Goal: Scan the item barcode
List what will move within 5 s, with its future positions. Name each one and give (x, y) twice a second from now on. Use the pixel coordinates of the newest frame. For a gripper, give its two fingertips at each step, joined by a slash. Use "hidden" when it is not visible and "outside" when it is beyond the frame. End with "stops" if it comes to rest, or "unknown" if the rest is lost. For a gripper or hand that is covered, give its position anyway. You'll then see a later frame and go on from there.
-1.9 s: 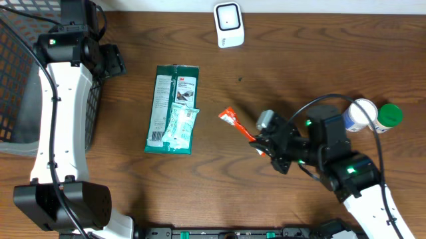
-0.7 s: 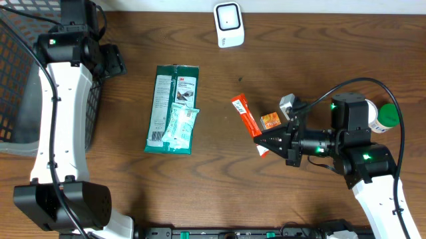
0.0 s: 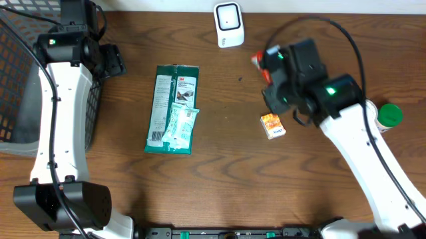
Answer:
red stick sachet: (264, 72) hidden (254, 11) (243, 24) (241, 36) (241, 33) (240, 29) (248, 31) (288, 56) (328, 82) (319, 104)
robot's right gripper: (274, 89)/(274, 89) (272, 44)/(272, 44) (255, 6)/(255, 6) (249, 35)/(249, 35) (244, 44)/(244, 44) (242, 32)/(242, 32) (247, 42)/(247, 42) (251, 17)/(251, 17) (304, 51)/(304, 51) (323, 89)/(323, 89) (308, 91)/(338, 90)

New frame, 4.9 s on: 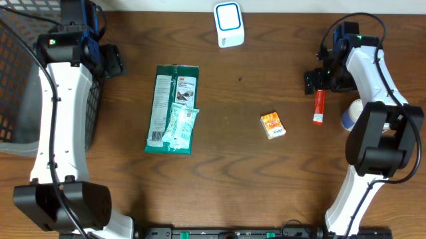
small orange tissue pack: (273, 125) (273, 125) (273, 125) (273, 125) (273, 125) (273, 125) (273, 125) (269, 122) (251, 100) (228, 74) (219, 74)
robot's left gripper: (85, 75)/(114, 67) (85, 75)/(114, 67) (85, 75)/(114, 67) (111, 64)/(136, 54) (207, 106)/(231, 102) (256, 116)/(276, 113) (256, 125)/(273, 121) (266, 129)/(269, 128) (249, 95)/(250, 95) (222, 77)/(222, 76) (210, 75)/(210, 75)
robot's right gripper: (307, 92)/(337, 91) (309, 73)/(341, 72) (268, 95)/(291, 92) (313, 67)/(345, 72) (357, 71)/(389, 83) stops

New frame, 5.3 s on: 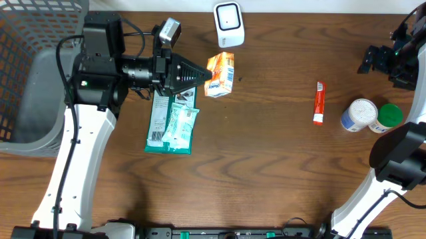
small orange tissue pack: (220, 74) (226, 69) (223, 55) hidden hidden (227, 11) (252, 50) (283, 100) (311, 134) stops
robot's left gripper: (211, 75)/(211, 74) (216, 71)/(217, 70) (209, 55)/(210, 55) (218, 11)/(219, 11) (228, 9)/(228, 9) (219, 16)/(220, 16) (226, 28)/(227, 28) (277, 95)/(278, 96) (320, 131)/(326, 134) (287, 112)/(309, 122) (166, 94)/(193, 97)

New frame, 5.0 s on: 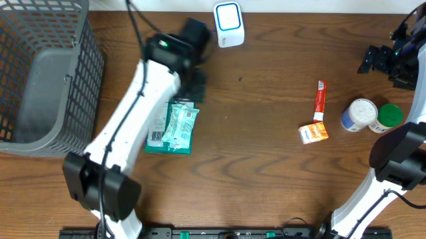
mint green wipes packet: (180, 125) (180, 125) (180, 125) (181, 126) (186, 116) (191, 103) (194, 83) (196, 60) (197, 36) hidden hidden
robot's left gripper: (166, 94)/(193, 97) (143, 124)/(166, 122) (165, 124)/(184, 122) (169, 134)/(182, 132) (177, 134)/(179, 134) (182, 102)/(183, 101) (202, 121)/(203, 121) (200, 122)/(201, 121) (193, 78)/(195, 78) outside outside

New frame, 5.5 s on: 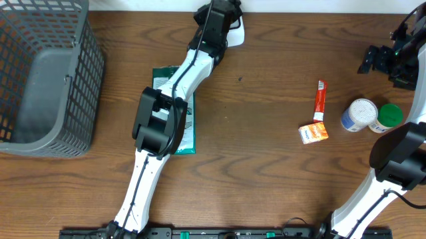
red stick sachet: (320, 102) (320, 102) (320, 102) (320, 102) (320, 102) (320, 101) (317, 101) (314, 102) (311, 102) hidden hidden
small orange tissue pack: (313, 133) (313, 133) (313, 133) (313, 133) (313, 133) (328, 138) (331, 139) stops
mint green wipes packet: hidden (219, 12) (220, 12) hidden (272, 82) (301, 121) (309, 131) stops
robot's left gripper: (205, 7)/(206, 8) (207, 18)/(207, 19) (208, 16)/(208, 17) (207, 8)/(208, 9) (259, 76)/(260, 76) (297, 132)/(300, 133) (286, 120)/(308, 127) (179, 88)/(206, 87) (113, 90)/(139, 82) (121, 91)/(122, 90) (130, 104)/(131, 103)
robot's right gripper: (360, 72)/(392, 85) (360, 72)/(392, 85) (360, 72)/(392, 85) (360, 72)/(392, 85) (360, 72)/(392, 85) (360, 72)/(392, 85) (360, 72)/(392, 85) (360, 72)/(392, 85) (360, 72)/(392, 85) (342, 65)/(361, 77) (239, 78)/(258, 82)

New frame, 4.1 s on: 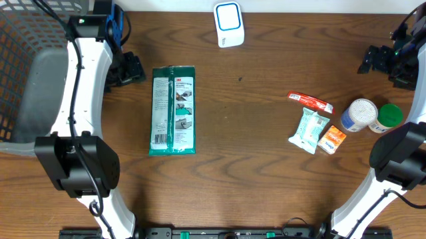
green 3M gloves package: (173, 110) (173, 110) (173, 110) (174, 110) (175, 111) (176, 112) (174, 114) (175, 114) (176, 114) (202, 109) (216, 114)
robot's left gripper: (109, 90)/(136, 83) (121, 89)/(122, 88) (131, 107)/(132, 107) (139, 120)/(140, 120) (150, 121)/(151, 121) (153, 122)/(154, 122) (153, 123)/(154, 122) (154, 125)/(155, 125) (156, 127)/(157, 126) (143, 107)/(144, 107) (114, 76)/(120, 73)
robot's right gripper: (360, 71)/(392, 84) (329, 64)/(344, 76) (225, 83)/(244, 85) (183, 111)/(205, 106) (178, 112)/(199, 110) (173, 121)/(188, 119) (173, 124)/(184, 121) (176, 122)/(181, 121) (177, 120)/(178, 120) (204, 111)/(204, 111) (223, 117)/(223, 117)

